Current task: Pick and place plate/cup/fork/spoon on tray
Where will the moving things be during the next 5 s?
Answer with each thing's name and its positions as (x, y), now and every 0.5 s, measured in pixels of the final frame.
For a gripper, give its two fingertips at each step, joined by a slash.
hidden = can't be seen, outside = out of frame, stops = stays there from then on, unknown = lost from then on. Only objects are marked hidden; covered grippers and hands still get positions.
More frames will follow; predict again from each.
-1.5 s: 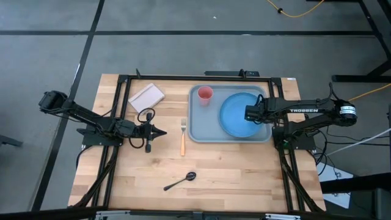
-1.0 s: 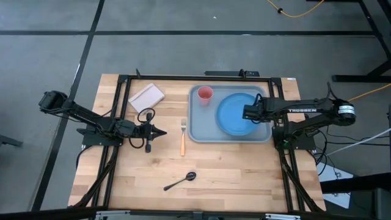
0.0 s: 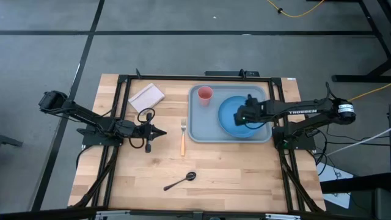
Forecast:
black spoon: (181, 181) (181, 181) (181, 181) (181, 181) (181, 181) (181, 181) (182, 181) (183, 180) (185, 180) (188, 178) (190, 177)
robot's right gripper: (245, 117)/(249, 116) (224, 135)/(227, 133) (214, 140)/(215, 137) (209, 138)/(211, 135) (193, 148)/(193, 144) (179, 179)/(178, 175) (177, 189)/(177, 185) (185, 186)/(186, 182) (191, 177)/(192, 173) (193, 169)/(194, 164) (191, 164)/(191, 160)

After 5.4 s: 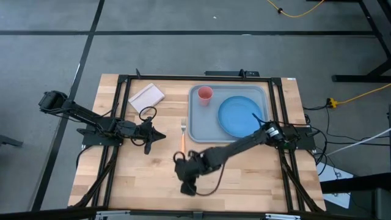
robot's right gripper: (183, 178)/(184, 174) (185, 181)/(188, 177) (184, 184)/(186, 181) (189, 187)/(191, 184) (199, 182)/(201, 179) (198, 182)/(200, 178) (201, 167)/(203, 163) (197, 170)/(199, 165) (200, 172)/(202, 167) (200, 168)/(200, 168) (200, 130)/(200, 130)

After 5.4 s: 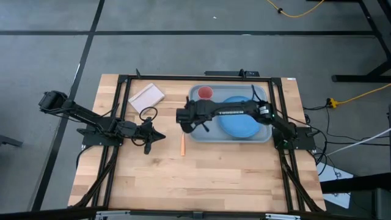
robot's left gripper: (166, 137)/(166, 137) (166, 137)/(166, 137) (166, 137)/(166, 137) (166, 137)/(166, 137) (166, 136)/(166, 136) (166, 135)/(166, 135) (166, 135)/(166, 135) (166, 131)/(166, 131) (165, 128)/(165, 128) (165, 126)/(165, 126) (165, 124)/(165, 124)
robot's right gripper: (198, 118)/(199, 118) (200, 121)/(201, 121) (194, 119)/(196, 119) (192, 119)/(194, 119) (194, 150)/(195, 148) (219, 152)/(219, 151) (226, 163)/(225, 161) (231, 146)/(231, 144) (240, 153)/(240, 151) (242, 131)/(242, 129) (246, 130)/(246, 128)

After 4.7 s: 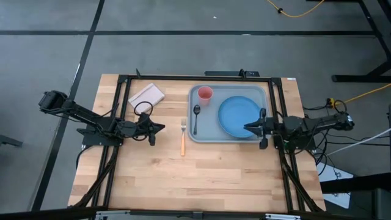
robot's left gripper: (165, 126)/(165, 126) (165, 124)/(165, 124) (166, 123)/(166, 123) (178, 136)/(178, 136) (192, 131)/(192, 131) (194, 135)/(196, 136) (189, 136)/(195, 138) (184, 130)/(191, 131) (185, 134)/(193, 135) (181, 137)/(189, 138) (177, 141)/(185, 142)

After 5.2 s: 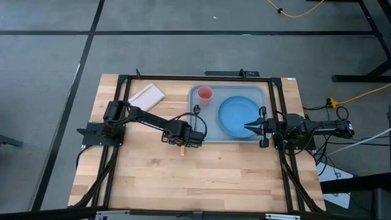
fork with orange handle: (183, 137) (183, 137) (183, 137) (183, 137) (183, 137) (178, 136) (194, 126) (203, 123) (205, 122) stops
robot's left gripper: (178, 141)/(186, 142) (179, 141)/(187, 142) (179, 141)/(187, 142) (179, 141)/(186, 142) (182, 141)/(184, 141) (175, 138)/(177, 138) (196, 127)/(198, 127) (204, 126)/(205, 126) (205, 126)/(208, 126) (205, 126)/(208, 126) (210, 126)/(213, 126)

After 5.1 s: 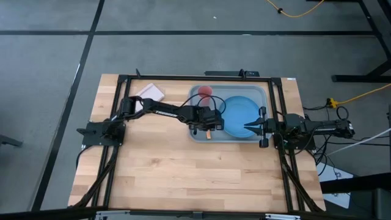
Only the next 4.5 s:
robot's left gripper: (211, 127)/(214, 127) (214, 128)/(217, 129) (211, 130)/(214, 130) (210, 130)/(213, 130) (212, 122)/(215, 123) (188, 127)/(188, 130) (167, 126)/(167, 129) (157, 124)/(157, 127) stops

